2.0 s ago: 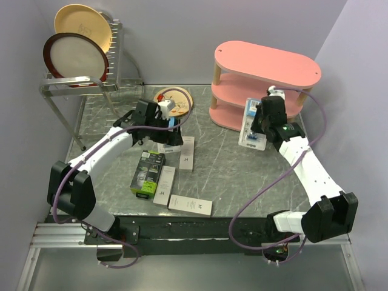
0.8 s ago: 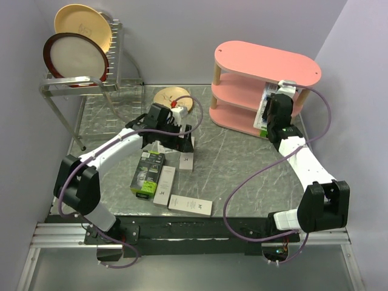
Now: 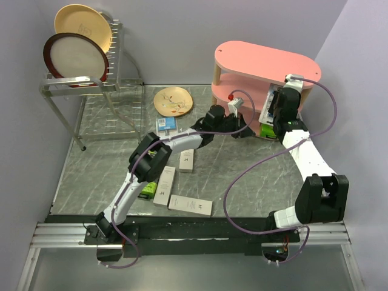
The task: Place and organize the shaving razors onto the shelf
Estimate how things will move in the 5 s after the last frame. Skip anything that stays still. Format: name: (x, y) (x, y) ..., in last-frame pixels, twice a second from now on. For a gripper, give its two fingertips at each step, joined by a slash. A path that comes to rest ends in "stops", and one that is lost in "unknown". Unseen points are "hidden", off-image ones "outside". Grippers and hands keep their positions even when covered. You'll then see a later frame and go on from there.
blue razor blister pack: (168, 135) (168, 135) (168, 135) (168, 135) (168, 135) (168, 135) (168, 135) (168, 135) (168, 136) (181, 131) (212, 113)
robot's left gripper: (255, 134)/(255, 134) (277, 127)/(277, 128) (272, 127)/(272, 127) (271, 126)/(271, 126) (271, 126)/(271, 126) (225, 139)/(238, 147) (164, 131)/(173, 131) (163, 131)/(173, 131) (167, 137)/(168, 137) (168, 131)/(169, 132) (210, 112)/(210, 113)
robot's right gripper: (277, 102)/(279, 103) (275, 99)/(277, 100) (274, 99)/(277, 99) (268, 99)/(286, 103) (278, 102)/(297, 108) (275, 115)/(294, 121) (263, 119)/(280, 125) (263, 119)/(281, 125) (266, 111)/(285, 116) (285, 103)/(309, 108) (302, 101)/(325, 110)

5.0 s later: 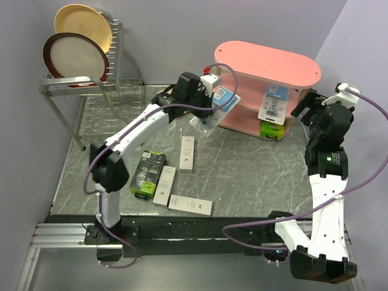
blue razor blister pack: (215, 111) (221, 109) (230, 99) (238, 94) (244, 94) (240, 97) (239, 97) (239, 97) (239, 96) (239, 95) (238, 92)
robot's left gripper: (211, 112)/(212, 113) (219, 110)/(219, 110) (227, 99)/(228, 100) (235, 91)/(236, 91) (236, 85)/(243, 88) (236, 91)/(251, 98) (196, 82)/(210, 85) (209, 107)/(215, 105) (218, 102)/(222, 100) (224, 104)/(225, 103) (225, 101)/(225, 101)
robot's right gripper: (302, 100)/(325, 110) (308, 100)/(331, 111) (307, 102)/(329, 114) (307, 104)/(328, 116) (306, 106)/(327, 118) (305, 107)/(326, 120) (302, 108)/(323, 120) (301, 114)/(323, 125) (305, 118)/(328, 129) stops

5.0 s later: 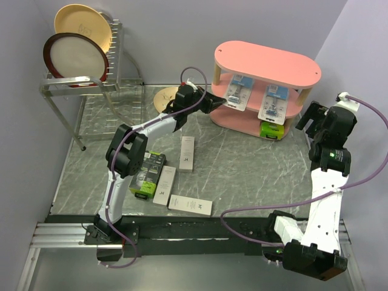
white razor box: (187, 154) (187, 154) (187, 154) (187, 154) (187, 154) (187, 154) (187, 154) (187, 154) (187, 154) (187, 154) (201, 119)
robot's left gripper: (225, 100)/(225, 100) (223, 100)/(224, 99) (222, 102)/(223, 101) (219, 109)/(224, 99) (195, 116)/(205, 104) (156, 134)/(175, 136) (128, 159)/(148, 156) (132, 150)/(151, 147) (123, 145)/(141, 138) (123, 144)/(140, 136) (125, 143)/(141, 134)
robot's right gripper: (306, 119)/(329, 130) (306, 119)/(329, 130) (306, 119)/(328, 130) (305, 119)/(327, 130) (299, 120)/(322, 129) (240, 138)/(260, 130) (204, 152)/(218, 139) (176, 150)/(195, 146) (175, 156)/(193, 155) (180, 159)/(196, 158) (182, 156)/(194, 154)

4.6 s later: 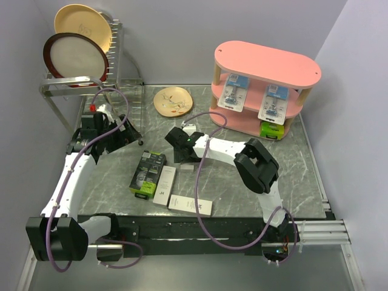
white razor box: (187, 154) (207, 104) (228, 56) (292, 41) (293, 47) (295, 54) (293, 60) (292, 64) stops
robot's left gripper: (123, 144)/(140, 135) (126, 142)/(142, 133) (131, 136)/(146, 127) (133, 135)/(147, 126) (132, 138)/(147, 128) (132, 144)/(146, 134) (132, 145)/(146, 135) (131, 155)/(145, 145) (125, 157)/(139, 146) (123, 159)/(137, 148) (124, 160)/(137, 149)
robot's right gripper: (181, 160)/(196, 160) (182, 147)/(194, 144) (221, 68)/(237, 68) (278, 51)/(295, 54) (287, 64)/(303, 67) (286, 62)/(302, 66) (286, 55)/(313, 61) (214, 140)/(230, 119) (198, 212)/(197, 190) (197, 219)/(196, 197) (196, 216)/(196, 199)

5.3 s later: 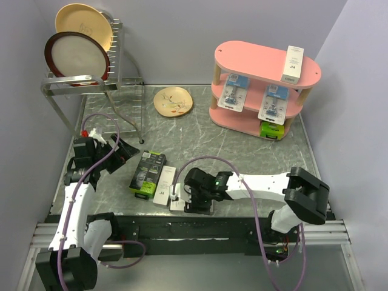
white razor box: (192, 206) (194, 139) (236, 61) (267, 40) (266, 48) (271, 49) (269, 58) stops
robot's left gripper: (125, 161)/(138, 150) (125, 161)/(138, 150) (124, 159)/(137, 147) (122, 159)/(135, 147) (122, 159)/(135, 147) (122, 160)/(135, 148) (122, 160)/(135, 148) (125, 167)/(139, 156) (156, 182)/(173, 180) (154, 187)/(173, 186) (157, 174)/(176, 178)
robot's right gripper: (198, 212)/(197, 199) (199, 152)/(204, 138) (229, 60)/(245, 55) (258, 49)/(274, 50) (257, 56)/(272, 58) (262, 56)/(278, 58) (261, 54)/(281, 58) (259, 62)/(287, 60) (227, 100)/(250, 88) (236, 107)/(260, 96) (234, 108)/(258, 98)

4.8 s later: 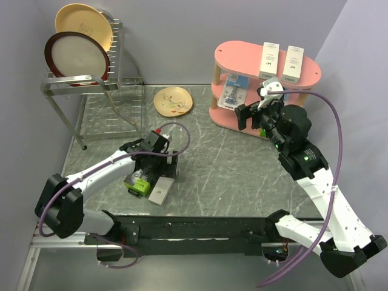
white razor box: (164, 186) (164, 186) (167, 184) (168, 184) (181, 164) (186, 136) (212, 73) (235, 50) (239, 42) (241, 38) (242, 48)
robot's left gripper: (156, 175)/(175, 177) (154, 181)/(174, 185) (156, 192)/(173, 195) (159, 189)/(174, 192) (169, 173)/(181, 177) (177, 137)/(189, 142) (203, 66)/(215, 73) (226, 57)/(239, 63) (226, 48)/(239, 53) (231, 48)/(243, 53) (226, 41)/(244, 48)
robot's right gripper: (236, 108)/(260, 97) (235, 107)/(259, 97) (240, 105)/(264, 95) (239, 103)/(263, 93) (248, 99)/(274, 89) (280, 97)/(310, 93) (287, 98)/(317, 97) (292, 98)/(321, 99) (288, 101)/(316, 102) (288, 101)/(315, 104) (286, 102)/(312, 104)

